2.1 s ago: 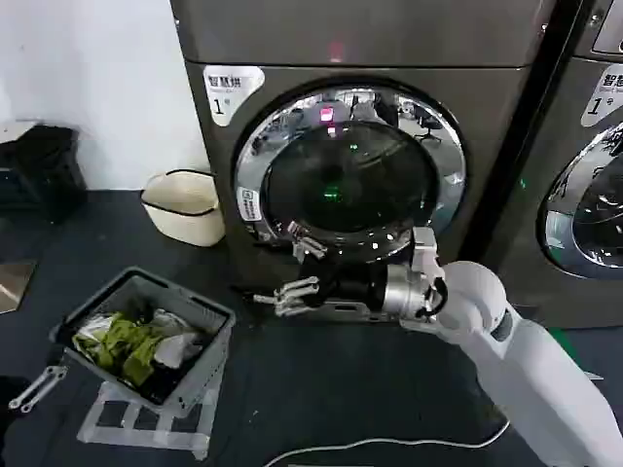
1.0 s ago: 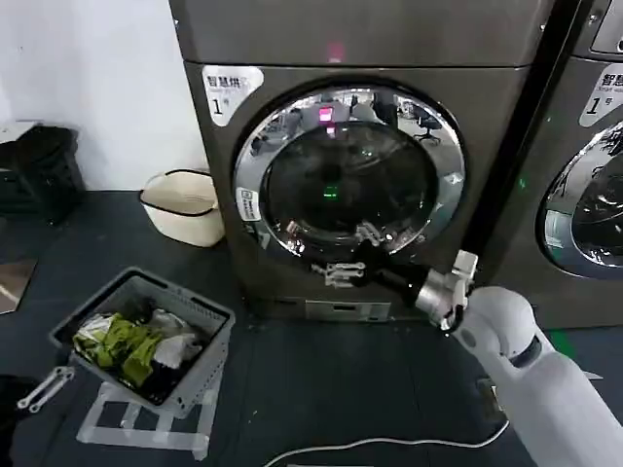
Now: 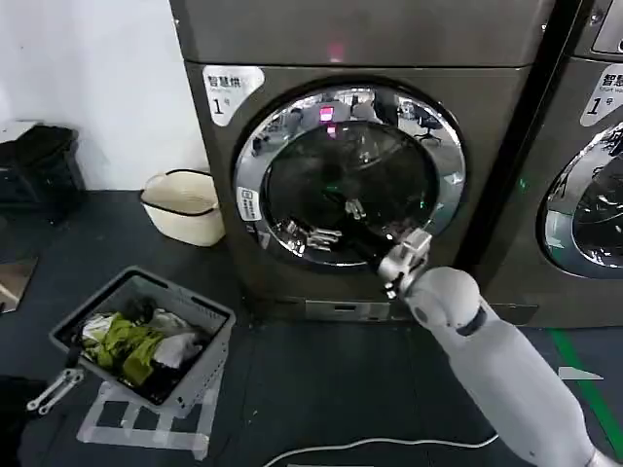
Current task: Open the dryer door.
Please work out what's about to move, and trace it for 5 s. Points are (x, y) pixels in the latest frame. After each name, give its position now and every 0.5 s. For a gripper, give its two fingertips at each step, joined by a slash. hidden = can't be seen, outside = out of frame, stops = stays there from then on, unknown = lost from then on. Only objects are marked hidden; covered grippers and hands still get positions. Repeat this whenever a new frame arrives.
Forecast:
right gripper: (283, 223)/(324, 193) (275, 222)/(316, 194) (266, 221)/(309, 196) (252, 221)/(296, 198) (241, 219)/(286, 198) (237, 217)/(278, 196) (232, 221)/(271, 197) (232, 216)/(270, 194) (228, 217)/(264, 196) (224, 220)/(258, 198) (221, 231)/(255, 204)
left gripper: (85, 321)/(6, 304) (88, 321)/(9, 304) (90, 321)/(12, 305) (93, 322)/(14, 307) (94, 323)/(15, 308) (94, 324)/(17, 308) (96, 324)/(19, 308) (98, 325)/(20, 309) (100, 326)/(22, 310) stops

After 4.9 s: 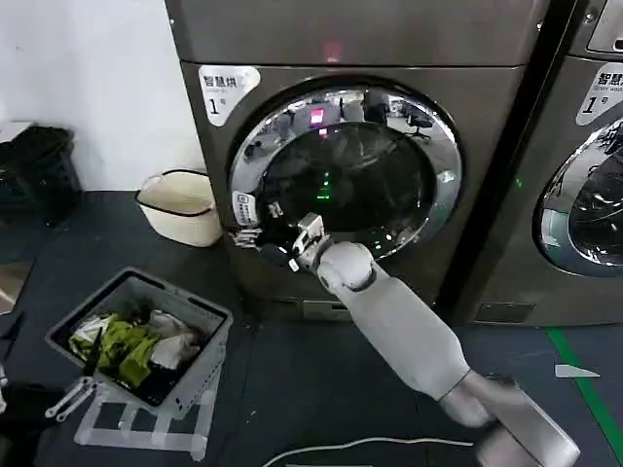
round chrome and glass dryer door: (346, 176) (339, 182) (336, 193) (338, 202) (342, 209) (348, 218) (359, 227) (368, 234) (377, 241) (383, 246) (394, 254)
right gripper: (222, 227)/(256, 201) (219, 248)/(251, 215) (220, 269)/(251, 228) (229, 290)/(255, 244) (240, 312)/(261, 262) (254, 332)/(273, 277) (272, 346)/(289, 289) (294, 352)/(316, 293) (316, 358)/(343, 297) (409, 312)/(436, 265) outside
left gripper: (102, 327)/(25, 311) (104, 326)/(27, 310) (103, 324)/(26, 308) (104, 313)/(29, 296) (108, 290)/(40, 271) (137, 261)/(77, 237) (188, 255)/(138, 225) (227, 261)/(189, 227) (267, 268)/(239, 229) (317, 299)/(292, 255) (352, 307)/(330, 256)

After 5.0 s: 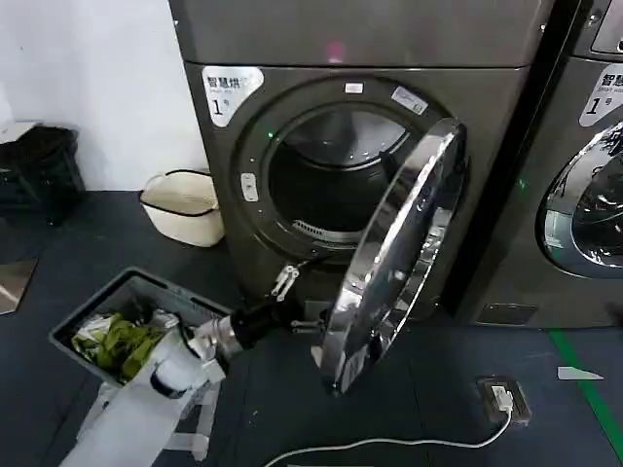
round chrome and glass dryer door: (394, 254) (445, 273) (499, 279) (555, 265) (573, 254) (576, 250) (573, 248) (577, 251) stops
left gripper: (352, 307)/(330, 256) (406, 305)/(387, 256) (468, 303)/(452, 255) (543, 303)/(529, 253) (547, 294)/(534, 245) (538, 294)/(527, 245) (541, 312)/(524, 258) (441, 317)/(422, 267) (319, 304)/(285, 261) (247, 309)/(213, 278) (187, 317)/(156, 300)

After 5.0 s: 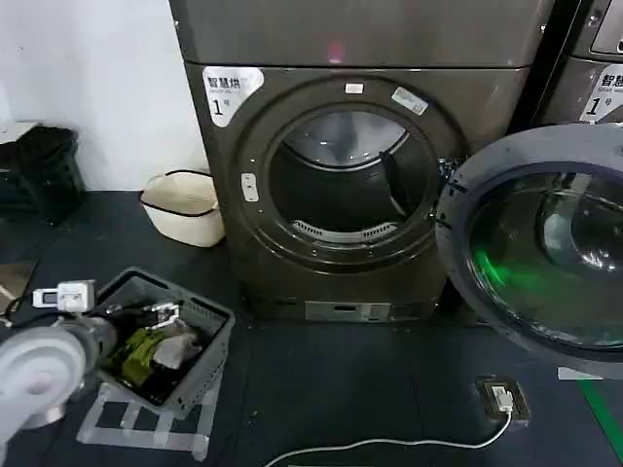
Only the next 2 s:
left gripper: (187, 317)/(156, 300) (167, 330)/(142, 309) (148, 332)/(121, 336) (142, 330)/(115, 339) (137, 329)/(110, 343)

